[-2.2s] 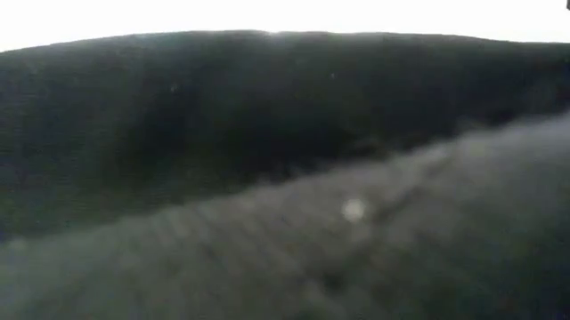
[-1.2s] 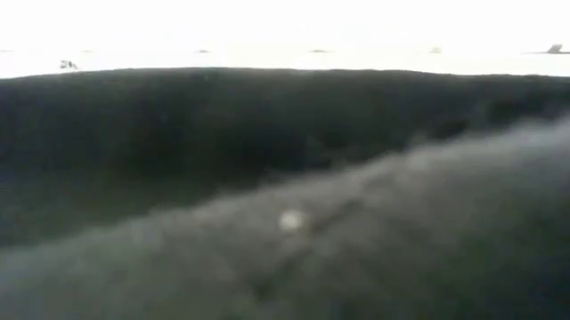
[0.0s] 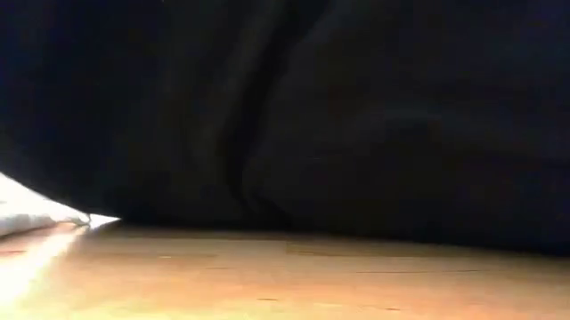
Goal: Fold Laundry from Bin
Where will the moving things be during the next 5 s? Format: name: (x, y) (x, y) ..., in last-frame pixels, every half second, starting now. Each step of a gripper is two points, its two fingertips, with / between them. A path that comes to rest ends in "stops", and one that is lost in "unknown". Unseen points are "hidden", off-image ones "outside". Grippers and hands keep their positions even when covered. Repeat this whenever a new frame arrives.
black garment: (289, 117) (294, 133) (292, 164) (290, 195) (289, 203) (289, 206) (289, 206) (289, 206) (289, 206) (294, 206) (310, 203)
robot's left gripper: outside outside (117, 59)/(117, 59) (132, 128)/(132, 128) (147, 136)/(148, 145) (168, 139)/(176, 133) (166, 162)/(182, 159) (172, 193)/(189, 191) (185, 206)/(191, 205) (192, 200)/(193, 200) (203, 165)/(203, 165)
robot's right gripper: outside outside (438, 4)/(438, 5) (395, 99)/(394, 100) (395, 136)/(393, 140) (366, 132)/(371, 139) (354, 167)/(363, 170) (340, 168)/(355, 177) (340, 197)/(354, 200) (347, 209)/(349, 209) (347, 148)/(347, 148)

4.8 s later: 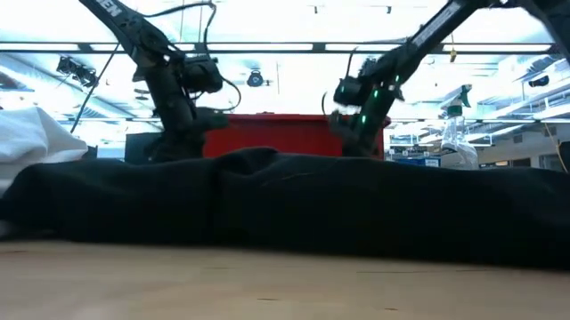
black garment: (298, 206) (319, 197) (322, 192) (321, 195) (319, 199) (319, 200) (319, 200) (319, 200) (319, 200) (315, 200) (305, 201)
robot's left gripper: (201, 178)/(201, 178) (215, 142)/(215, 142) (221, 137)/(221, 137) (191, 141)/(191, 141) (179, 154)/(179, 153) (162, 170)/(160, 160) (193, 138)/(195, 120) (131, 151)/(128, 136) (94, 192)/(105, 185) (103, 192)/(103, 192) (95, 171)/(94, 171)
robot's right gripper: (340, 177)/(340, 177) (361, 120)/(362, 120) (367, 107)/(367, 107) (399, 103)/(399, 103) (430, 163)/(429, 164) (473, 152)/(464, 169) (454, 159)/(449, 174) (493, 164)/(479, 175) (492, 151)/(474, 164) (548, 147)/(519, 163) (492, 168)/(457, 171)

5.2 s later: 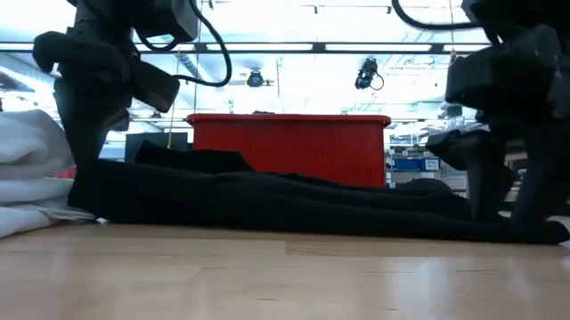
robot's left gripper: (83, 173)/(83, 172) (105, 170)/(105, 169) (43, 161)/(25, 150) (202, 127)/(209, 115) (238, 104)/(240, 96) (248, 112)/(243, 103) (248, 106)/(246, 94) (260, 111)/(265, 97) (262, 109)/(268, 94) (252, 114)/(258, 105) (180, 180)/(184, 182)
robot's right gripper: (519, 234)/(480, 229) (526, 199)/(500, 198) (548, 140)/(524, 148) (421, 111)/(412, 125) (341, 121)/(347, 138) (325, 142)/(338, 156) (324, 146)/(335, 158) (389, 180)/(389, 187) (418, 227)/(420, 224) (401, 163)/(405, 165) (415, 186)/(420, 192)

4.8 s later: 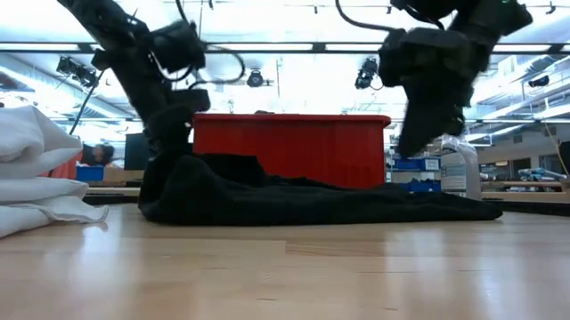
black garment: (301, 196) (319, 193) (338, 190) (356, 187) (356, 199) (356, 204) (356, 204) (361, 195) (338, 178) (302, 174) (312, 187)
robot's left gripper: (193, 174)/(196, 174) (175, 183)/(179, 189) (159, 212)/(160, 213) (233, 127)/(229, 107) (179, 125)/(148, 116) (184, 114)/(108, 134) (215, 195)/(143, 242) (198, 184)/(195, 185) (155, 98)/(154, 97) (131, 101)/(131, 100) (146, 164)/(146, 164)
robot's right gripper: (399, 151)/(403, 159) (399, 193)/(405, 200) (452, 202)/(455, 204) (487, 178)/(481, 183) (481, 121)/(466, 141) (471, 132)/(456, 155) (545, 89)/(519, 121) (523, 94)/(498, 116) (509, 73)/(468, 107) outside/(527, 72) outside/(437, 102)

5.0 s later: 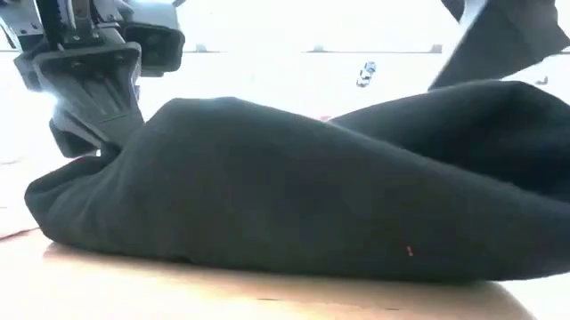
black garment: (312, 187) (298, 178) (289, 191) (290, 128) (314, 144) (372, 155) (399, 168) (418, 175) (425, 172) (426, 167) (424, 160)
robot's left gripper: (146, 164)/(146, 164) (133, 182)/(133, 182) (140, 181)/(140, 181) outside outside (276, 26)/(276, 26) (303, 94)/(303, 94) (324, 143)/(324, 142) (335, 149)/(337, 148) (313, 115)/(314, 107) (307, 189)/(304, 186)
robot's right gripper: outside/(437, 102) (500, 201)/(394, 152) (391, 255)/(374, 212) outside outside outside outside (514, 51)/(515, 65) (494, 41)/(497, 56) outside outside

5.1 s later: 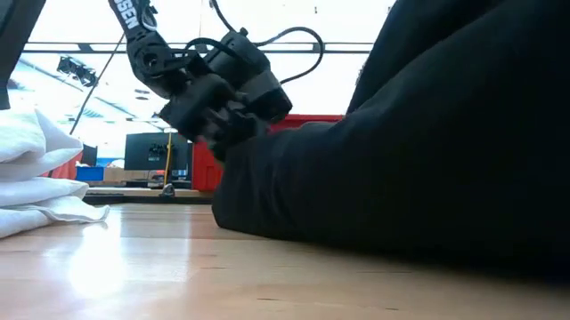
black garment: (423, 158) (408, 169) (393, 180) (372, 186) (347, 189) (328, 189) (324, 190) (320, 191) (305, 193) stops
robot's left gripper: (297, 193)/(289, 186) (258, 226)/(242, 220) (259, 224)/(244, 218) (264, 224)/(252, 218) (272, 218)/(260, 212) (276, 216)/(266, 210) (282, 198)/(276, 192) (243, 161)/(234, 151) (290, 142)/(292, 133) (228, 165)/(223, 158) (258, 128)/(258, 118)
robot's right gripper: outside (513, 11)/(519, 18) (491, 112)/(494, 114) (434, 167)/(436, 168) (391, 184)/(395, 186) (368, 186)/(384, 191) (347, 136)/(373, 153) (345, 147)/(364, 159) (320, 188)/(339, 201) (342, 192)/(359, 201) (331, 141)/(345, 156)

